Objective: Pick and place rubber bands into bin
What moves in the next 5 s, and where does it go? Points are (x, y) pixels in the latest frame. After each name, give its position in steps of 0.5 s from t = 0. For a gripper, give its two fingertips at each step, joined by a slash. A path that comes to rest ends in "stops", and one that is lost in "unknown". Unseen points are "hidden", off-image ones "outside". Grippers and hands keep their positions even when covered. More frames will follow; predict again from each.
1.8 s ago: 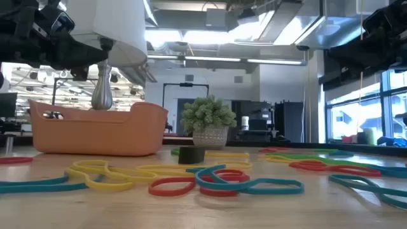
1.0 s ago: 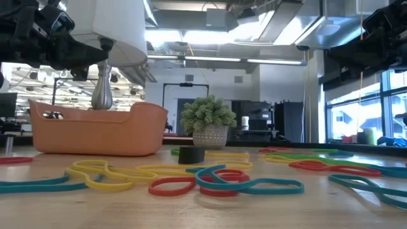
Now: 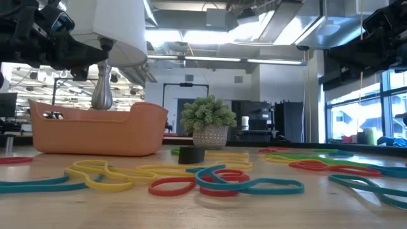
green rubber band: (293, 156) (293, 156) (293, 156) (293, 156) (293, 156) (293, 156) (293, 156) (293, 156) (293, 156) (296, 150) (268, 99)
robot's right gripper: (329, 52)/(327, 54) (331, 51)/(331, 51) (324, 34)/(324, 35) (296, 33)/(296, 33) (263, 44)/(263, 44) (271, 76)/(271, 76) (279, 104)/(281, 105) (284, 138)/(291, 138) (288, 161)/(294, 159) (295, 160)/(295, 160) (275, 90)/(275, 90)

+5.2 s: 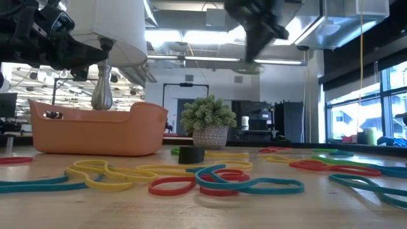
green rubber band: (247, 68) hidden hidden hidden hidden (111, 116) (113, 117) (108, 116) hidden hidden hidden
robot's right gripper: (244, 61)/(244, 61) (164, 48)/(164, 48) (132, 123)/(132, 123) (129, 130)/(133, 131) (128, 130)/(135, 131) (121, 119)/(126, 120) (117, 116)/(122, 119) (118, 116)/(119, 116) (113, 113)/(123, 119) (120, 82)/(128, 88) (170, 79)/(170, 80)

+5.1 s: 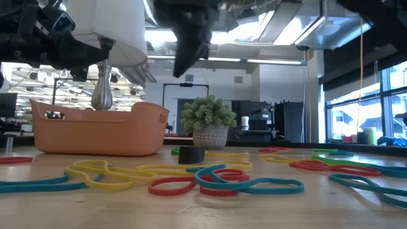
red rubber band: (11, 160) (11, 160) (11, 160) (11, 160) (11, 160) (11, 160) (11, 160) (10, 159) (34, 136) (76, 98) (118, 60)
robot's left gripper: (107, 56)/(107, 56) (111, 54)/(111, 54) (123, 27)/(123, 27) (26, 45)/(26, 45) outside outside outside outside outside (37, 3)/(37, 3) (122, 28)/(122, 28)
robot's right gripper: (178, 77)/(178, 77) (252, 79)/(252, 79) (317, 90)/(317, 90) (326, 99)/(326, 99) (321, 95)/(321, 95) (318, 92)/(318, 92) (318, 92)/(318, 92) (318, 92)/(318, 92) (315, 89)/(315, 89) (310, 84)/(310, 84) (303, 82)/(303, 82)

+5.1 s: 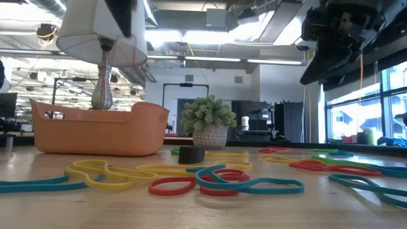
yellow rubber band: (287, 159) (287, 159) (287, 159) (287, 159) (287, 159) (287, 159) (287, 159) (287, 159) (287, 159) (281, 143) (271, 116)
robot's left gripper: (127, 41)/(127, 41) (118, 118)/(118, 118) (117, 143)/(117, 143) (114, 150)/(113, 151) (119, 125)/(115, 125) (121, 86)/(121, 86) (108, 62)/(108, 62) (89, 69)/(89, 69) (107, 40)/(107, 40) (112, 44)/(112, 44) (131, 36)/(130, 34)
robot's right gripper: (301, 82)/(301, 83) (297, 83)/(297, 83) (294, 82)/(294, 82) (294, 82)/(294, 82) (294, 82)/(295, 82) (294, 82)/(294, 82) (290, 75)/(290, 75) (278, 88)/(278, 88) (280, 141)/(285, 141) (278, 165)/(285, 164) (272, 119)/(272, 119)

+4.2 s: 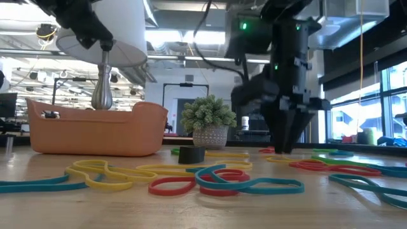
yellow rubber band: (287, 159) (277, 132) (267, 105) (255, 79) (238, 60) (233, 48) (217, 40) (171, 61) (111, 101) hidden hidden
robot's left gripper: (111, 39)/(111, 39) (113, 48)/(113, 48) (150, 23)/(148, 16) (211, 17)/(212, 2) (237, 26)/(239, 12) (236, 26)/(236, 26) (217, 33)/(217, 33) (149, 43)/(149, 43) (103, 98)/(103, 98) (103, 110)/(101, 108) (119, 104)/(117, 102)
robot's right gripper: (279, 157)/(287, 156) (279, 161)/(280, 161) (272, 81)/(272, 81) (245, 38)/(245, 38) (233, 25)/(233, 25) (233, 25)/(233, 25) (234, 24)/(237, 32) (241, 29)/(245, 40) (241, 29)/(245, 40) (240, 31)/(244, 41) (299, 61)/(305, 66)

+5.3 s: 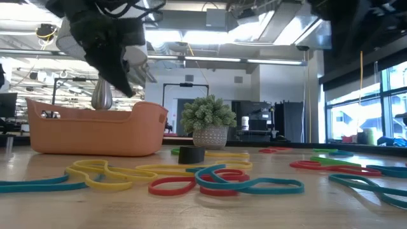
robot's left gripper: (133, 95)/(132, 92) (162, 44)/(162, 44) (168, 33)/(168, 33) (153, 24)/(153, 24) (119, 38)/(119, 38) (105, 27)/(105, 27) (104, 35)/(104, 35) (104, 37)/(104, 37) (104, 41)/(104, 41) (107, 44)/(107, 44) (119, 40)/(119, 40)
robot's right gripper: (339, 61)/(350, 66) outside outside outside (272, 60)/(272, 60) (159, 42)/(159, 42) (119, 114)/(119, 114) (124, 131)/(132, 134) (127, 99)/(133, 103) (173, 71)/(173, 71) (273, 82)/(273, 82)

